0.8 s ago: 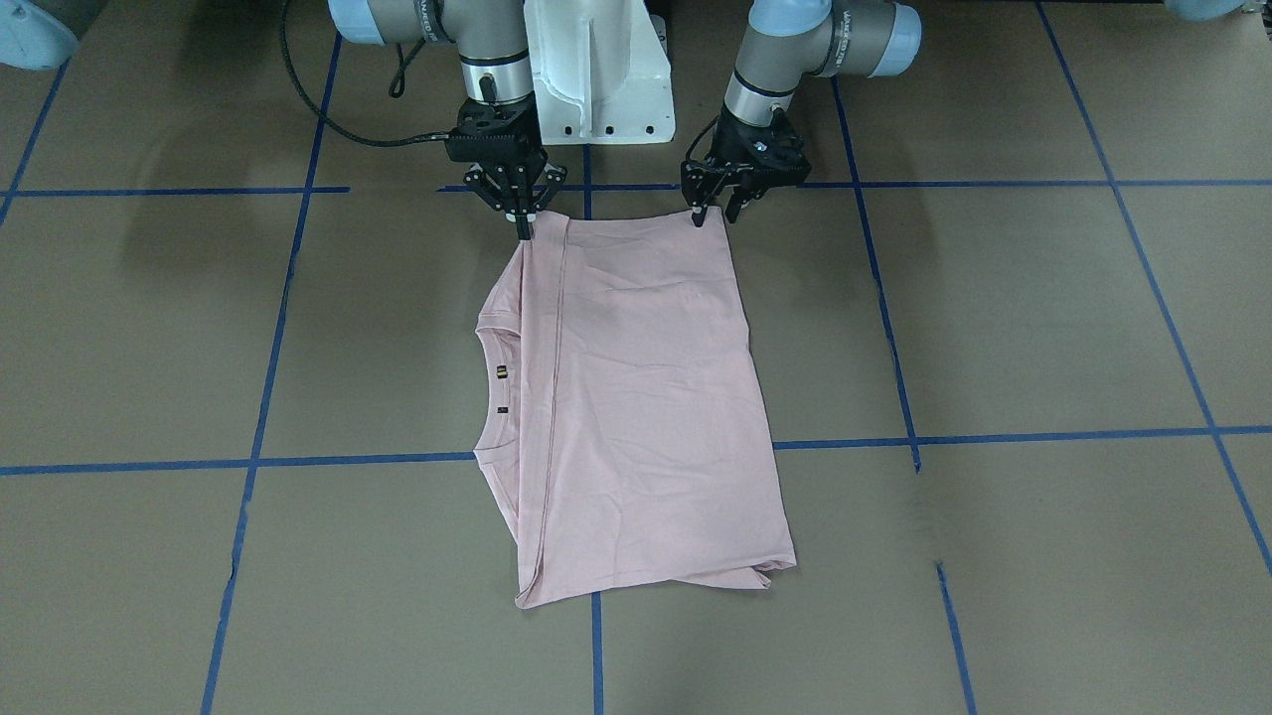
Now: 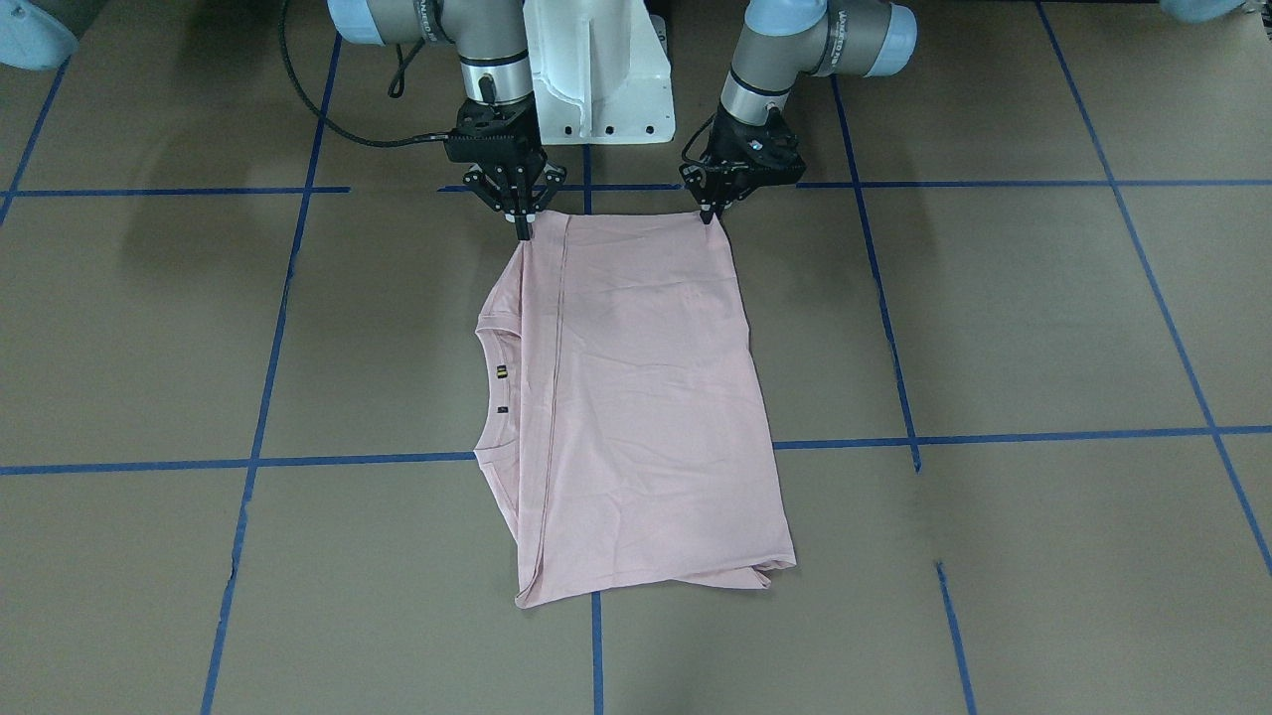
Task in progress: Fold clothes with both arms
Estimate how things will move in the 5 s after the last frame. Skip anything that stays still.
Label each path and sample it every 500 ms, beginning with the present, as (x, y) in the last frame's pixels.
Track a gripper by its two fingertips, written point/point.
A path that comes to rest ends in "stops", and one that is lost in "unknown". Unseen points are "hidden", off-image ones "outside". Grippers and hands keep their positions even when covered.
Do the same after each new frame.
pink T-shirt: (630, 405) (622, 346) (618, 271) (618, 261) (624, 283) (632, 317) (637, 340) (640, 352) stops
robot's left gripper: (711, 222)/(702, 223) (697, 189)/(695, 189) (699, 66)/(697, 65) (708, 96)/(706, 96) (731, 185)/(729, 185) (756, 329)/(753, 329) (821, 413)/(771, 409) (868, 390)/(788, 374) (1052, 341)/(960, 317) outside/(1253, 280) outside
robot's right gripper: (526, 237)/(525, 237) (511, 217)/(510, 217) (493, 128)/(492, 128) (499, 131)/(498, 131) (505, 212)/(505, 212) (532, 362)/(526, 361) (556, 444)/(501, 443) (529, 456)/(450, 458) (357, 424)/(267, 438) outside outside

